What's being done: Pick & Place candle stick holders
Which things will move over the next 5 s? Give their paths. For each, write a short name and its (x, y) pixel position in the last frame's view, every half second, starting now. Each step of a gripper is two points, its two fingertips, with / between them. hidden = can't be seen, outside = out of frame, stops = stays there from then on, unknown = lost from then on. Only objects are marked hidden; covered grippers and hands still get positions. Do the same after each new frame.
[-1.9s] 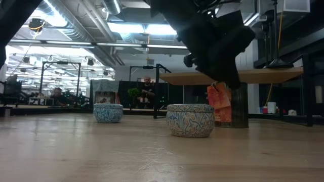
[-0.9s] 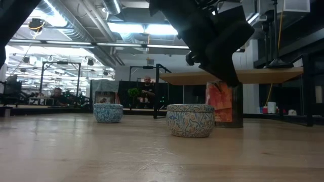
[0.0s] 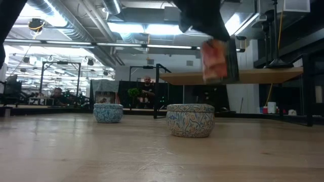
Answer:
ribbed metal holder with orange tag: (221, 61) (207, 52) (194, 43) (190, 44) (190, 57) (184, 63) (181, 64) (181, 65) (183, 65) stops
robot's left gripper: (227, 40)/(227, 40) (208, 14)/(208, 14) (193, 26)/(193, 26) (190, 23)/(190, 23) (196, 45)/(196, 45) (191, 51)/(191, 51) (186, 53)/(186, 53) (185, 52)/(187, 52) (190, 29)/(192, 28) (190, 34)/(192, 34) (192, 62)/(192, 62)

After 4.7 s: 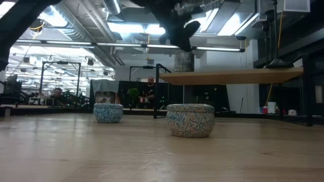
robot's left gripper: (190, 51)/(191, 51) (193, 60)/(193, 60) (188, 39)/(188, 39) (157, 47)/(157, 47) (139, 55)/(142, 55) (111, 78)/(114, 82) (108, 83)/(111, 87) (112, 85)/(116, 88) (111, 86)/(116, 89) (111, 87)/(116, 90) (122, 80)/(128, 81)

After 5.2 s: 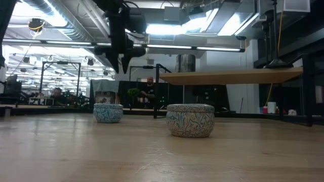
ribbed metal holder with grey picture tag: (105, 104) (105, 104) (105, 104) (105, 104) (105, 104) (105, 104) (104, 104) (103, 104) (103, 103) (102, 101) (105, 95)
robot's left gripper: (119, 73)/(125, 74) (111, 79)/(118, 80) (101, 81)/(106, 84) (106, 88)/(110, 91) (105, 92)/(109, 95) (105, 93)/(107, 96) (111, 88)/(112, 90) (107, 88)/(110, 92) (105, 96)/(108, 100) (104, 98)/(104, 98) (110, 85)/(110, 86)

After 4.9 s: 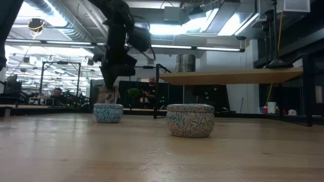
ribbed metal holder with grey picture tag: (104, 99) (111, 83) (138, 48) (150, 51) (162, 55) (175, 58) (174, 58) (173, 59) (174, 59) stops
robot's left gripper: (109, 89)/(109, 89) (116, 72)/(116, 72) (141, 36)/(141, 36) (171, 22)/(171, 22) (178, 36)/(178, 36) (181, 44)/(181, 44) (180, 44)/(181, 43) (184, 37)/(187, 36) (170, 44)/(171, 44) (172, 56)/(172, 56) (180, 51)/(180, 51)

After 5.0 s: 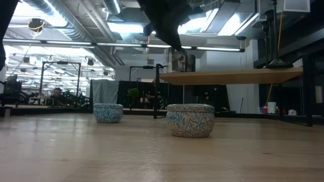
robot's left gripper: (180, 51)/(180, 51) (145, 59)/(145, 59) (114, 80)/(114, 80) (118, 98)/(118, 98) (118, 87)/(118, 87) (127, 87)/(127, 87) (123, 87)/(124, 87) (117, 87)/(124, 86) (105, 100)/(123, 99) (97, 122)/(115, 129) (103, 121)/(124, 125)

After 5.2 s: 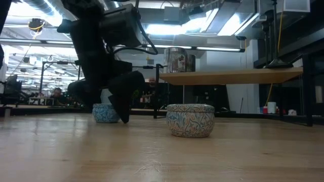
blue patterned ceramic holder: (107, 113) (106, 113) (142, 97) (171, 80) (200, 64) (220, 56) (218, 65) (218, 65) (218, 65) (216, 65) (209, 65)
robot's left gripper: (105, 121)/(127, 124) (104, 123)/(121, 125) (145, 109)/(161, 103) (188, 56)/(204, 45) (230, 45)/(248, 33) (221, 59)/(236, 53) (215, 62)/(231, 57) (224, 51)/(241, 46) (228, 40)/(238, 41) (226, 60)/(226, 60) (217, 66)/(217, 66)

